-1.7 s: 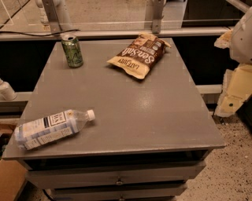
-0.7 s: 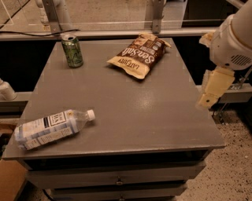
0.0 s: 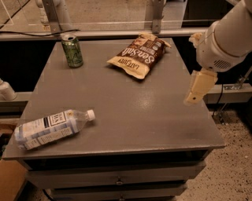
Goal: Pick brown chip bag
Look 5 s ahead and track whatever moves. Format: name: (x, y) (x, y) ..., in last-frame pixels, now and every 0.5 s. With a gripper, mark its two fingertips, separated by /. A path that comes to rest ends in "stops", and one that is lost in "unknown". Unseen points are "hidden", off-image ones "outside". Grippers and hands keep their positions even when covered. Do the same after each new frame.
robot gripper with yellow fingers: (186, 104)/(189, 40) (186, 102)/(189, 38) (180, 93)/(185, 34) (169, 82)/(179, 29) (157, 75)/(171, 28) (145, 70)/(162, 28) (137, 70)/(153, 31) (132, 70)/(146, 35) (133, 66)/(144, 37) (135, 63)/(143, 39) (136, 62)/(144, 40)

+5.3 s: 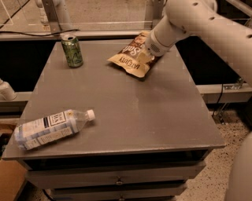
robot gripper with yellow fingers: (138, 61)/(146, 42) (139, 62)/(150, 42) (139, 67)/(152, 41) (137, 74)/(152, 34) (139, 75)/(149, 30) (144, 70)/(144, 21) (149, 67)/(142, 18) (149, 69)/(139, 19) (154, 73)/(133, 26) (157, 72)/(125, 32) (155, 69)/(117, 36)

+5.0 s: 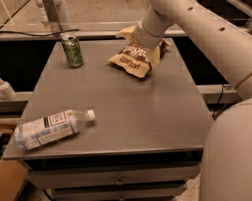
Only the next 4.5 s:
brown chip bag: (141, 53) (141, 53) (141, 53) (141, 53) (139, 52) (137, 51) (137, 51) (135, 52) (130, 52) (124, 48)
robot gripper with yellow fingers: (155, 69)/(117, 36) (157, 67)/(117, 37) (160, 68)/(121, 38) (160, 70)/(123, 42) (153, 67)/(128, 48) (143, 63)/(132, 54) (139, 60)/(133, 55) (132, 56)/(127, 51) (125, 49)/(120, 44) (119, 41)/(114, 36)

